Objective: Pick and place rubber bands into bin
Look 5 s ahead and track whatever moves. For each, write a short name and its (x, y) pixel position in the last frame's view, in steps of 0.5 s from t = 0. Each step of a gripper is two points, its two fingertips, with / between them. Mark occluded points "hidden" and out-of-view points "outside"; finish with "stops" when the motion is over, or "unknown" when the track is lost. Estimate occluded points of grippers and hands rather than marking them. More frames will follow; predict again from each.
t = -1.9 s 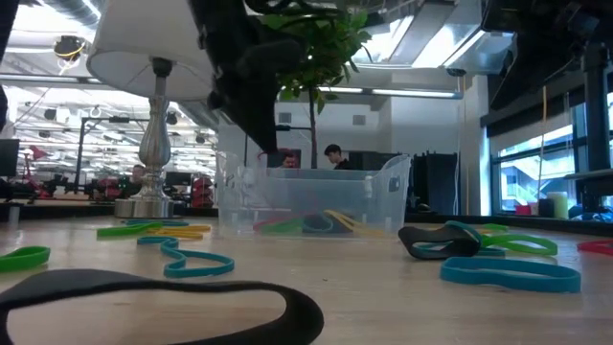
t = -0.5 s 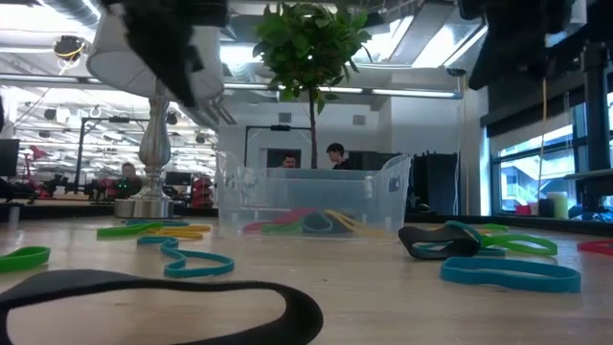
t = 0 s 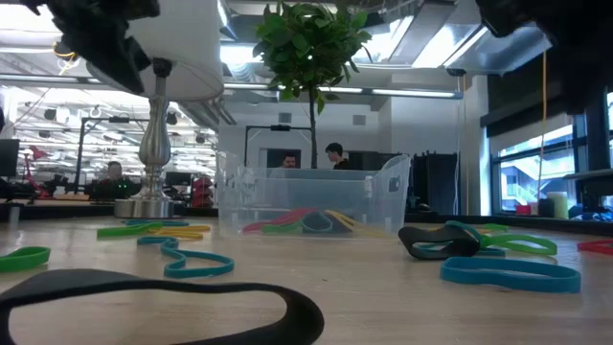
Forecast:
yellow rubber band: hidden hidden hidden hidden hidden hidden hidden (496, 63) hidden (308, 102) (325, 166)
robot's left gripper: (140, 92)/(140, 92) (127, 103)/(127, 103) stops
robot's right gripper: (581, 124)/(582, 125) outside outside outside outside outside (559, 15)/(559, 15) (496, 6)/(496, 6) (382, 11)/(382, 11) (310, 47)/(310, 47) (327, 161)/(327, 161)

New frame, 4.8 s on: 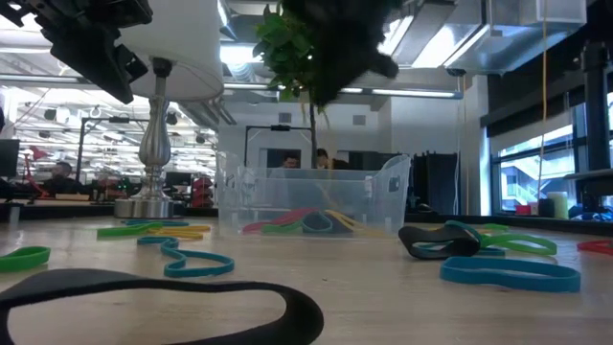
yellow rubber band: (323, 149) (328, 192) (332, 211) (340, 204) (343, 211) (344, 217) stops
robot's left gripper: (128, 101)/(128, 101) (131, 102)/(131, 102) (131, 102)/(131, 102) (131, 102)/(131, 102) (131, 102)/(131, 102) (131, 102)/(131, 102) (139, 87)/(139, 87) (106, 130)/(106, 130) (87, 189)/(91, 186) outside outside
robot's right gripper: (317, 110)/(317, 110) (327, 201)/(327, 201) (327, 221)/(330, 222) (330, 192)/(340, 193) (339, 192)/(349, 193) (339, 170)/(346, 172) (409, 105)/(410, 105) (514, 124)/(513, 126) (531, 162)/(530, 163) stops

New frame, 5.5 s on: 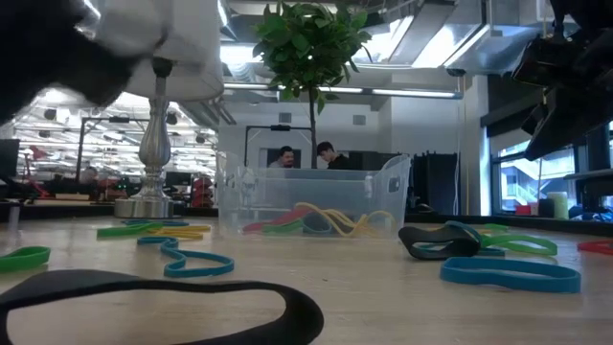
black rubber band: hidden (184, 77) (282, 137) (275, 190) (278, 213) stops
yellow rubber band: (458, 229) (458, 229) (458, 229) (458, 229) (458, 229) (458, 229) (458, 229) (458, 229) (458, 229) (460, 219) (457, 173)
robot's left gripper: outside (188, 88)/(188, 88) (284, 142)/(284, 142) (276, 183)/(276, 183) (274, 145)/(278, 140) (204, 94)/(204, 94) (162, 138)/(162, 138) (168, 138)/(168, 138) stops
robot's right gripper: (530, 162)/(529, 163) (515, 157)/(514, 158) (510, 154)/(510, 155) (507, 154)/(507, 155) (508, 156)/(507, 157) (494, 138)/(493, 139) (430, 125)/(430, 125) (447, 203)/(451, 203) (450, 243)/(462, 241) (464, 225)/(465, 225) (465, 152)/(465, 152)

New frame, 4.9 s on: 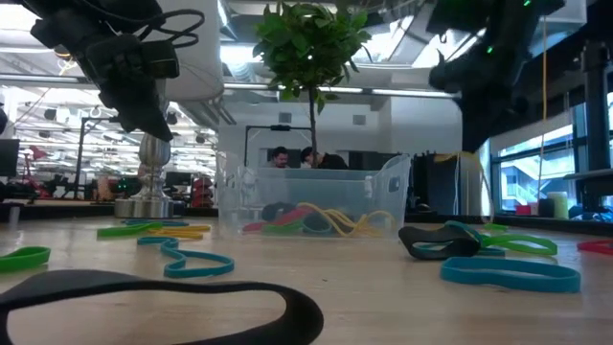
clear plastic bin: (312, 196) (312, 196) (312, 196) (312, 196) (312, 196) (312, 196) (312, 196) (315, 197) (323, 197) (330, 197) (331, 197)
red rubber band: (282, 219) (282, 219) (282, 219) (282, 219) (282, 219) (282, 219) (282, 219) (284, 220) (291, 220) (298, 220) (299, 220)
yellow rubber band: (345, 218) (345, 218) (345, 218) (345, 218) (345, 218) (345, 218) (345, 218) (348, 219) (354, 219) (361, 219) (361, 219)
black rubber band: (278, 213) (278, 213) (278, 213) (278, 213) (278, 213) (278, 213) (278, 213) (280, 213) (285, 213) (290, 213) (291, 213)
yellow rubber band: (466, 184) (417, 131) (345, 84) (342, 188) (345, 218) (345, 218) (345, 218) (348, 219) (354, 219) (361, 219) (361, 219)
robot's left gripper: (169, 139)/(169, 139) (168, 138)/(168, 138) (170, 138)/(170, 138) (169, 138)/(169, 138) (169, 138)/(169, 138) (173, 120)/(173, 120) (185, 85)/(185, 85) (190, 117)/(187, 115) (182, 234)/(160, 237) (177, 249)/(167, 251) (166, 224)/(161, 225)
robot's right gripper: (466, 160)/(466, 160) (450, 138)/(450, 138) (346, 61)/(346, 61) (338, 170)/(338, 170) (339, 202)/(341, 202) (338, 152)/(341, 155) (447, 90)/(447, 91) (482, 90)/(482, 91) (487, 99)/(487, 100) stops

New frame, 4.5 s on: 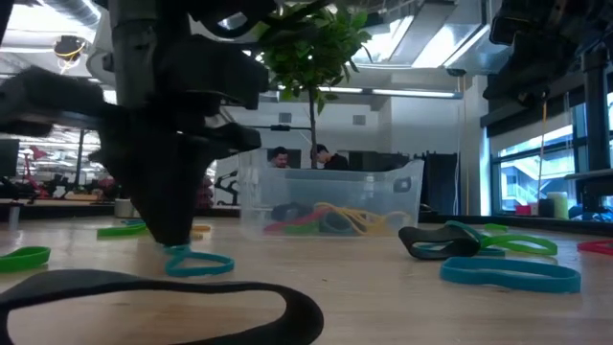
blue rubber band: (192, 258) (191, 257) (190, 257) (189, 257) (186, 258) (186, 258) (186, 258) (182, 257) (215, 201) (308, 63) (297, 158)
robot's left gripper: (177, 249)/(167, 251) (166, 224)/(161, 225) (166, 230)/(142, 232) (148, 260)/(135, 262) (199, 110)/(199, 110) (220, 116)/(217, 116) (190, 216)/(162, 216) (153, 279)/(138, 282) (189, 149)/(189, 149) (309, 37)/(309, 37) (317, 150)/(317, 149)
robot's right gripper: (487, 99)/(487, 101) (487, 99)/(487, 100) (487, 99)/(487, 100) (486, 107)/(485, 108) (487, 120)/(487, 122) (486, 118)/(486, 120) (485, 117)/(485, 119) (485, 117)/(485, 119) (485, 117)/(485, 119) (481, 112)/(481, 113) (480, 111)/(480, 112)

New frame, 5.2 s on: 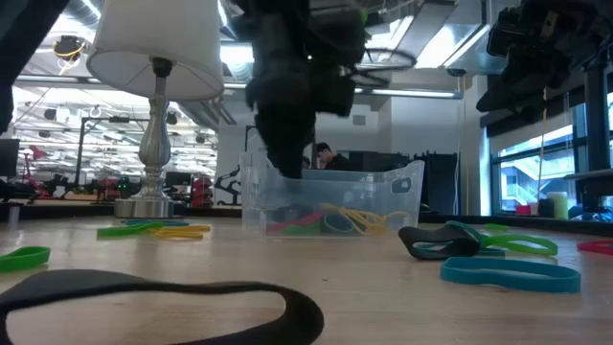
blue rubber band: (292, 196) (285, 214) stops
green rubber band: (487, 228) (487, 228) (487, 228) (487, 228) (487, 228) (487, 228) (487, 228) (487, 228) (486, 228) (486, 228) (448, 207)
robot's left gripper: (297, 192)/(297, 192) (260, 208)/(260, 208) (264, 208)/(264, 208) (271, 202)/(268, 202) (285, 121)/(284, 119) (219, 120)/(219, 120) (174, 146)/(174, 146) (173, 153)/(173, 153) (173, 153)/(173, 153) (183, 148)/(183, 148) (187, 145)/(186, 145)
robot's right gripper: (480, 110)/(480, 112) (480, 110)/(480, 112) (480, 110)/(479, 112) (480, 110)/(479, 112) (480, 110)/(479, 112) (443, 95)/(443, 95) (404, 134)/(404, 134) (448, 196)/(455, 195) (494, 235)/(510, 231) (495, 239)/(497, 239) (477, 198)/(477, 198)

